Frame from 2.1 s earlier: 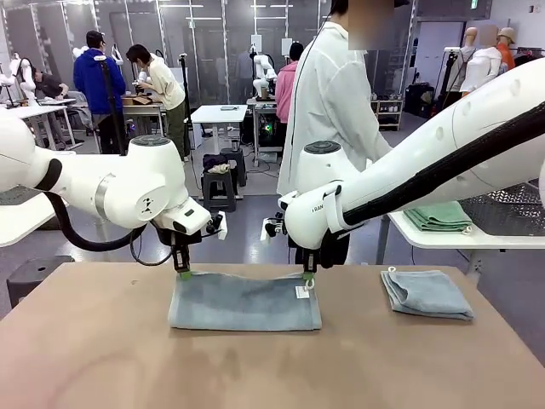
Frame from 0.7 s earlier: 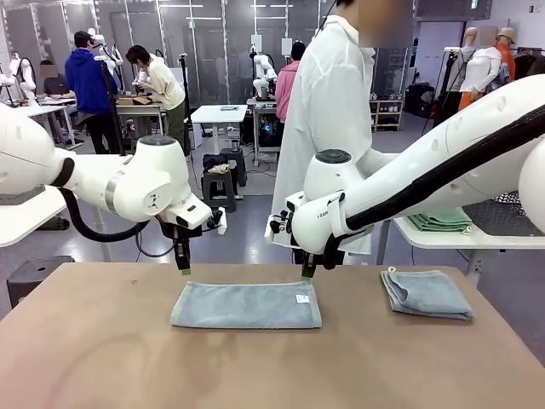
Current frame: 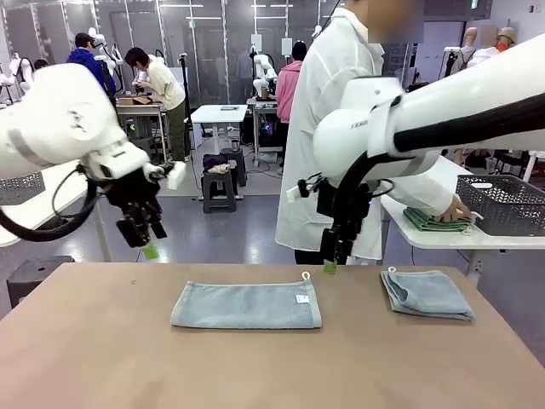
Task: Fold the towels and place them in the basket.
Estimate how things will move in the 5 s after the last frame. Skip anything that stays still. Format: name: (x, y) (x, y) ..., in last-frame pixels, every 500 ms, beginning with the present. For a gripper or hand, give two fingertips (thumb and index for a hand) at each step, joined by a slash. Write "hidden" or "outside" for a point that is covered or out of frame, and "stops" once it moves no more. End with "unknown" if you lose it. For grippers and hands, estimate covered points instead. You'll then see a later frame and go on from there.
cream towel: (449, 207) (448, 207) (446, 208) (445, 208) (445, 208) (441, 209) (436, 210) (430, 213) (427, 215) hidden hidden
hand on the left: outside outside outside (403, 223)/(401, 235) (438, 219)/(436, 231) (445, 220)/(442, 232) (446, 222)/(441, 233) (446, 224)/(442, 232) (438, 222)/(434, 228) outside outside
hand on the right: (456, 219)/(472, 217) outside outside outside outside outside outside outside (397, 160)/(405, 156) (392, 162)/(399, 159) (390, 163)/(397, 159)
robot's left gripper: (153, 257)/(163, 238) (127, 256)/(142, 235) (116, 265)/(134, 244) (118, 261)/(134, 240) stops
robot's right gripper: (345, 256)/(328, 272) (353, 266)/(330, 279) (347, 263)/(319, 273) (340, 285)/(303, 281) (334, 285)/(297, 277) (334, 286)/(297, 278) (325, 297)/(290, 292) (326, 305)/(292, 298) (322, 308)/(293, 302) (320, 309)/(295, 304) (313, 308)/(303, 306)

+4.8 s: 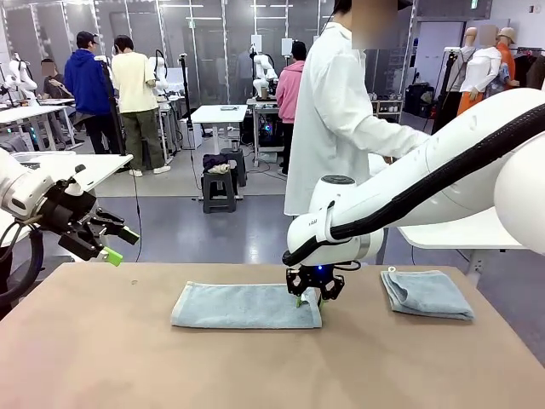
light blue towel: (246, 306) (247, 306) (255, 305) (285, 302) (289, 299) (278, 299) (261, 301) (254, 302) (252, 302) stops
hand on the left: outside (457, 116)/(462, 124) outside outside outside outside (372, 222)/(364, 232) (350, 227)/(341, 238) (343, 227)/(335, 237) (338, 227)/(329, 236) (298, 231)/(292, 240)
robot's right gripper: (315, 309)/(300, 306) (309, 307)/(307, 306) (310, 306)/(308, 306) (342, 302)/(340, 302) (345, 285)/(342, 285) (310, 267)/(307, 267) (260, 274)/(258, 274) (240, 276)/(237, 276) (231, 281)/(224, 279) (241, 284)/(218, 277) (265, 284)/(236, 276)

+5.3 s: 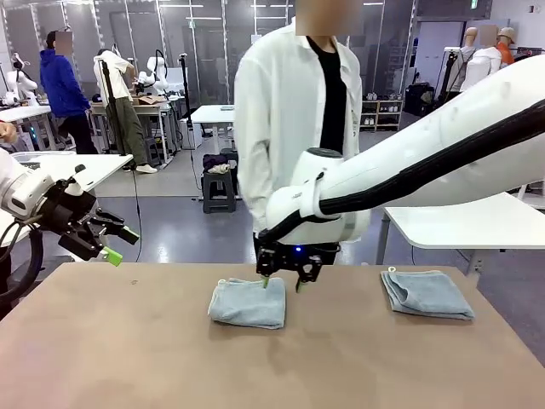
light blue towel: (249, 303) (249, 303) (249, 303) (249, 303) (249, 303) (249, 303) (249, 303) (249, 303) (249, 304) (249, 304) (275, 290)
hand on the left: (269, 234)/(266, 244) (259, 237)/(256, 246) (250, 240)/(246, 248) (265, 240)/(261, 249) (273, 241)/(269, 248) (271, 241)/(267, 248) (267, 239)/(264, 247) stops
robot's right gripper: (297, 291)/(267, 285) (307, 292)/(276, 286) (307, 293)/(276, 286) (307, 293)/(276, 286) (297, 296)/(268, 287) (293, 306)/(265, 296) (288, 308)/(264, 299) (278, 307)/(269, 304) (274, 307)/(273, 307) (275, 307)/(273, 307) (288, 287)/(287, 286)

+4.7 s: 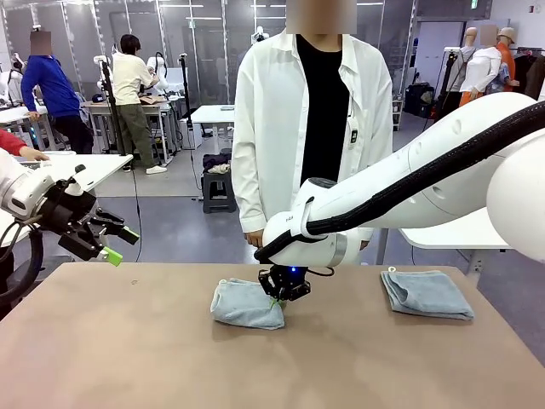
light blue towel: (249, 304) (292, 280) (359, 268) (374, 264) (390, 260) (406, 256) (415, 262) (420, 273) (421, 281) (425, 284) (425, 284)
robot's right gripper: (275, 306)/(273, 306) (313, 264)/(311, 264) (370, 245)/(368, 245) (406, 238)/(404, 238) (414, 235)/(412, 236) (414, 236)/(412, 236) (426, 242)/(424, 242) (432, 259)/(431, 259) (443, 272)/(435, 271) (459, 260)/(436, 255) (516, 194)/(483, 188)

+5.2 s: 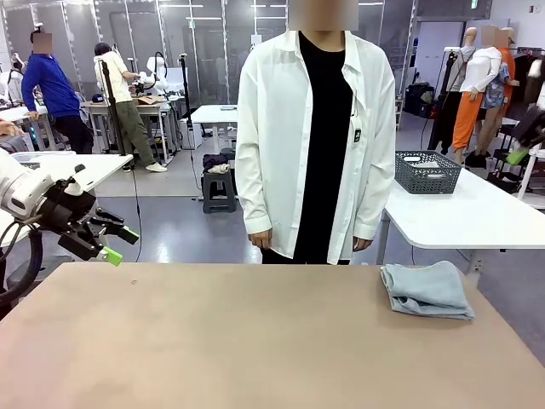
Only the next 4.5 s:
light blue towel: (425, 284) (425, 284) (425, 284) (425, 284) (425, 284) (424, 285) (425, 232) (427, 165) (427, 156) (428, 166)
light blue towel: (427, 295) (427, 295) (427, 295) (427, 295) (427, 295) (427, 295) (425, 241) (425, 173) (426, 162) (427, 170)
hand on the left: (272, 239)/(268, 249) (274, 239)/(270, 248) (277, 238)/(274, 247) (288, 235)/(285, 245) (296, 231)/(293, 240) (288, 222)/(284, 232) (282, 243)/(277, 252) (310, 257)/(303, 265) (348, 239)/(339, 247) (362, 231)/(353, 240)
hand on the right: (353, 245)/(353, 251) (355, 245)/(355, 252) (357, 245)/(357, 253) (360, 247)/(359, 254) (383, 259)/(391, 269) (441, 288)/(469, 305) (427, 223)/(446, 223) (419, 152)/(429, 150) (421, 149)/(430, 150) (420, 155)/(428, 152)
robot's right gripper: outside/(511, 162) outside/(528, 152) stops

